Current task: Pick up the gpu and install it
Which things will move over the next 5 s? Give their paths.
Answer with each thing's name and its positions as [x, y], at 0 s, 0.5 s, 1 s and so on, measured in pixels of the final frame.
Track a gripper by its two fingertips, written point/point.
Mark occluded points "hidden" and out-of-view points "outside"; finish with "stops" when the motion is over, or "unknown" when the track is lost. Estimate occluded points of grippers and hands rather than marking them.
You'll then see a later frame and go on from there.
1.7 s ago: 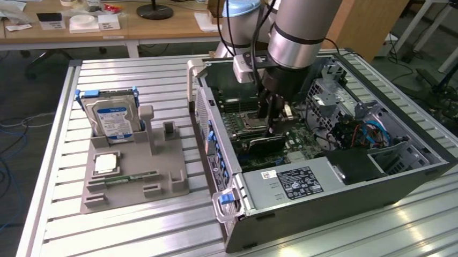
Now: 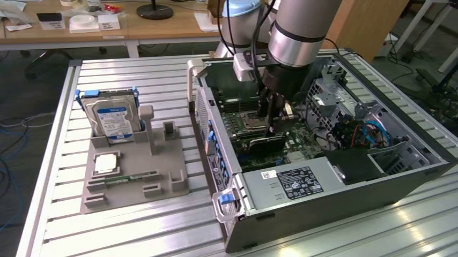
gripper: [261, 118]/[268, 135] [261, 118]/[268, 135] [262, 121]/[267, 132] [263, 124]/[265, 129] [264, 127]/[264, 127] [264, 127]/[264, 127] [265, 129]/[265, 129] stops

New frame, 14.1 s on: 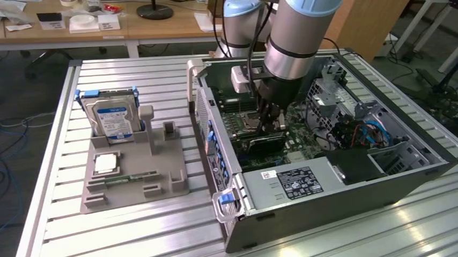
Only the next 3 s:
gripper: [261, 133]/[262, 133] [261, 133]/[262, 133] [262, 130]/[262, 130] [263, 127]/[263, 128] [264, 124]/[264, 125] stops

